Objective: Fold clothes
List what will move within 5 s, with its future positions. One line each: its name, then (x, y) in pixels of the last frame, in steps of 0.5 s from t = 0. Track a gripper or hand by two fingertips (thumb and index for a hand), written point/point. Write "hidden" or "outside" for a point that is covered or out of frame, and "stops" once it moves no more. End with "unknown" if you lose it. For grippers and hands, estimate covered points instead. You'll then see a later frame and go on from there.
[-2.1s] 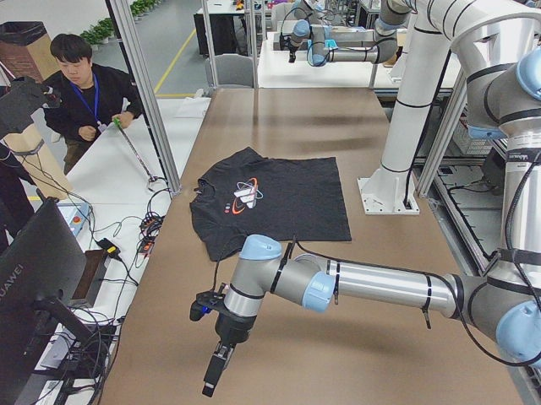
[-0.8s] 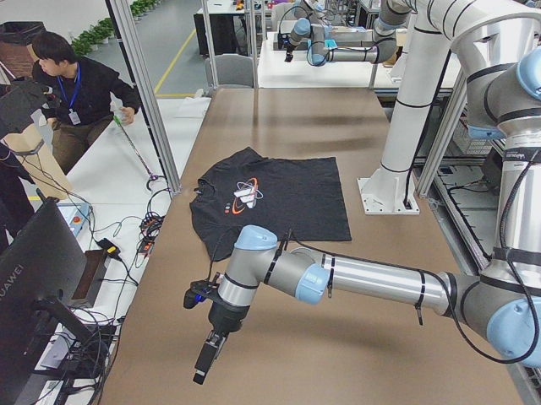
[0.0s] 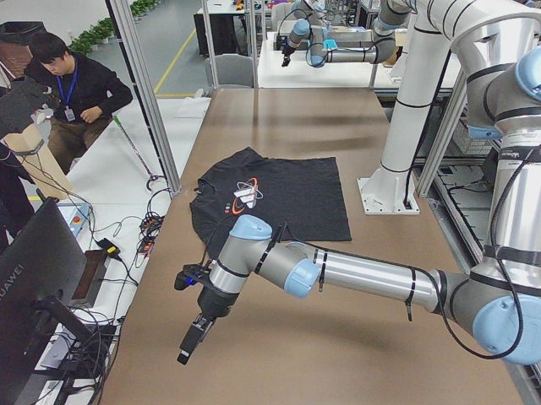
left gripper: (181, 364)/(184, 360) (177, 321)/(181, 317) (190, 293)/(193, 290) (202, 270)/(204, 266) (204, 267)/(207, 263) (206, 265)/(209, 261) (208, 264)/(210, 260) (210, 262)/(211, 260) (209, 247)/(209, 245) (212, 228)/(213, 226) (230, 201)/(231, 199)
right gripper: (283, 67)/(285, 66) (274, 80)/(276, 78) (265, 105)/(266, 103) (257, 126)/(258, 124) (258, 131)/(259, 128) (259, 135)/(260, 132) stops
hand on the left: (50, 112)/(46, 116) (66, 113)/(69, 117) (70, 114)/(72, 119) (74, 115)/(76, 120) stops

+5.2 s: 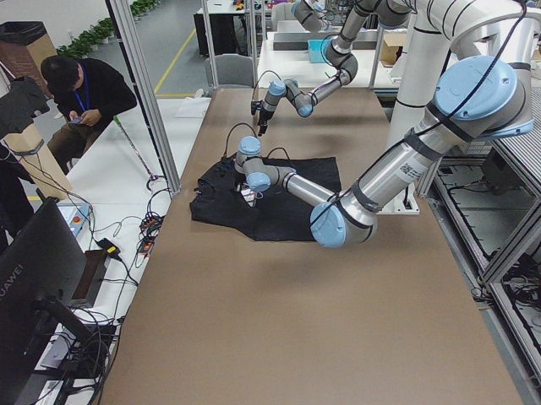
left gripper: (238, 190)/(238, 188) (239, 192)/(240, 190) (239, 194)/(241, 191) (240, 194)/(242, 191) (241, 193)/(242, 190) (240, 193)/(241, 190) (236, 194)/(237, 191) (231, 195)/(233, 192) (228, 195)/(230, 191) (233, 194)/(235, 190) (258, 204)/(260, 201)
right gripper: (259, 137)/(260, 134) (255, 142)/(256, 139) (251, 146)/(253, 143) (250, 147)/(251, 145) (248, 149)/(249, 147) (246, 152)/(247, 150) (244, 158)/(244, 156) (241, 164)/(242, 162) (241, 167)/(243, 166) (256, 161)/(258, 158) (280, 153)/(282, 150)

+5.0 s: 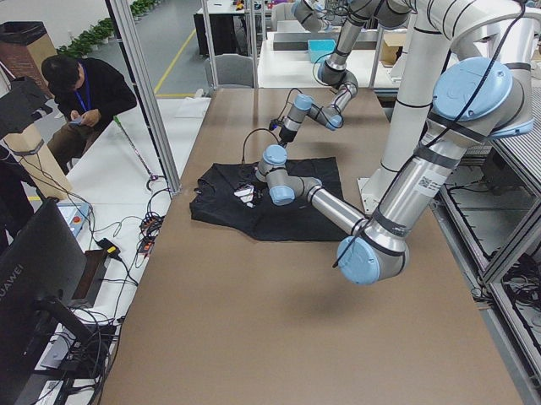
left gripper: (254, 203)/(256, 200) (298, 216)/(300, 213) (342, 230)/(343, 225) (350, 238)/(349, 233) (352, 245)/(350, 240) (352, 244)/(351, 241) (352, 241)/(351, 239) (352, 239)/(351, 237) (353, 236)/(352, 234) (349, 225)/(349, 224) (337, 204)/(337, 202)
right gripper: (278, 153)/(280, 150) (301, 152)/(302, 150) (323, 152)/(325, 149) (327, 151)/(328, 149) (327, 150)/(329, 148) (327, 150)/(329, 148) (329, 152)/(330, 150) (331, 155)/(332, 153) (333, 157)/(334, 155) (334, 154)/(334, 152) (329, 143)/(330, 142)

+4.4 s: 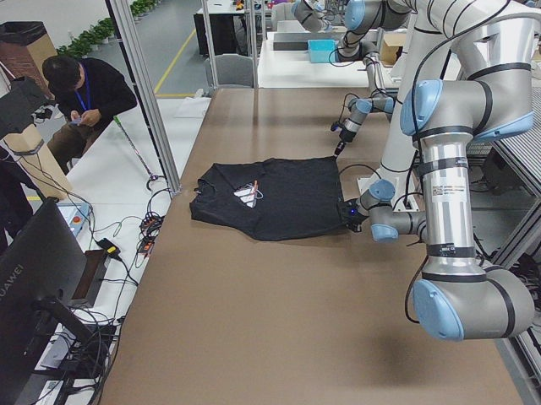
black printed T-shirt: (273, 197) (266, 195) (259, 192) (285, 193) (309, 199) (307, 205) (305, 208) (303, 208) stops
left gripper: (353, 231)/(352, 230) (340, 209)/(340, 208) (328, 188)/(328, 186) (348, 177)/(348, 175) (355, 181)/(355, 179) (324, 194)/(324, 193) (300, 207)/(300, 205) (286, 215)/(286, 212) (274, 221)/(275, 217) (281, 227)/(282, 222) (307, 233)/(307, 229)
right gripper: (335, 157)/(336, 155) (330, 146)/(331, 145) (326, 135)/(327, 134) (347, 128)/(348, 126) (356, 127)/(357, 125) (334, 131)/(335, 129) (314, 138)/(315, 136) (302, 144)/(303, 141) (293, 148)/(294, 145) (288, 149)/(290, 146) (288, 148)/(290, 145)

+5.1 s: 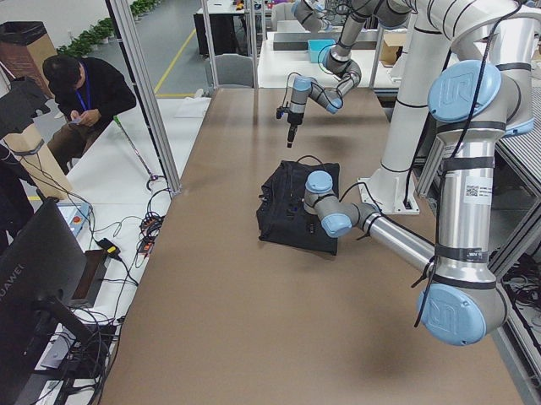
black printed T-shirt: (300, 208) (300, 208) (300, 208) (300, 208) (300, 208) (300, 208) (300, 208) (299, 207) (287, 205) (273, 202) (262, 200)
left gripper: (311, 234)/(311, 230) (314, 243)/(314, 238) (318, 252)/(318, 247) (322, 260)/(322, 255) (328, 259)/(328, 254) (333, 258)/(333, 253) (335, 256)/(335, 253) (329, 254)/(329, 252) (277, 251)/(278, 249) (234, 227)/(235, 226) (205, 208)/(206, 206)

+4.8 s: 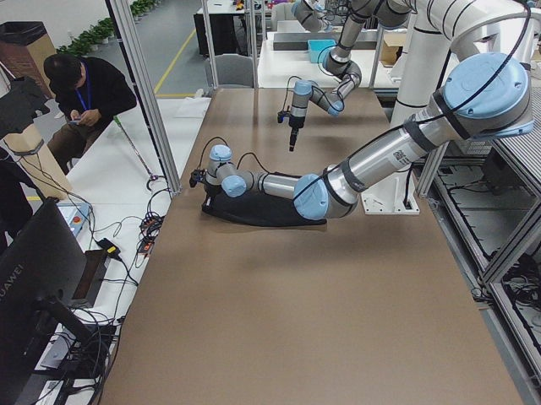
left gripper: (207, 207)/(208, 205) (201, 211)/(203, 208) (197, 215)/(198, 211) (201, 221)/(202, 217) (202, 222)/(204, 218) (204, 223)/(206, 218) (205, 222)/(207, 218) (207, 222)/(208, 218) (208, 221)/(209, 217) (210, 223)/(212, 218) (213, 225)/(215, 220)
right gripper: (291, 152)/(292, 149) (285, 158)/(286, 155) (277, 164)/(279, 161) (254, 175)/(256, 172) (249, 176)/(250, 173) (243, 178)/(245, 174) (243, 175)/(245, 172) (245, 172)/(246, 169) (246, 168)/(248, 165) (265, 173)/(266, 170) (290, 182)/(291, 178)

